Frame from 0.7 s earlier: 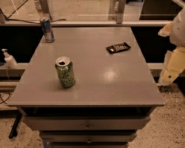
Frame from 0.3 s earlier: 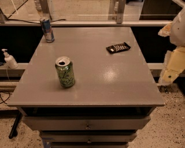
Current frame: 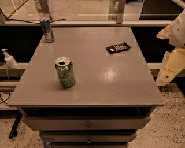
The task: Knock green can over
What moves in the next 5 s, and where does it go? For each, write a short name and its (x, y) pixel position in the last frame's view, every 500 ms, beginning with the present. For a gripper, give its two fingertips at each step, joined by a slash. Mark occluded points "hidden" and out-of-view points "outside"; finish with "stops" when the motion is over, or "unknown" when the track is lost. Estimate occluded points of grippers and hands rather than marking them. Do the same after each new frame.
green soda can: (65, 72) (65, 72) (65, 72) (65, 72) (65, 72) (65, 72) (65, 72) (65, 72) (65, 72) (61, 64) (57, 58)
robot gripper: (159, 84)/(157, 36) (141, 87)/(147, 45) (118, 89)/(131, 50) (98, 89)/(115, 51) (93, 89)/(111, 51) (86, 92)/(106, 55) (71, 96)/(91, 61) (62, 89)/(85, 58) (54, 81)/(79, 56) (55, 71)/(80, 51) (58, 64)/(83, 46)

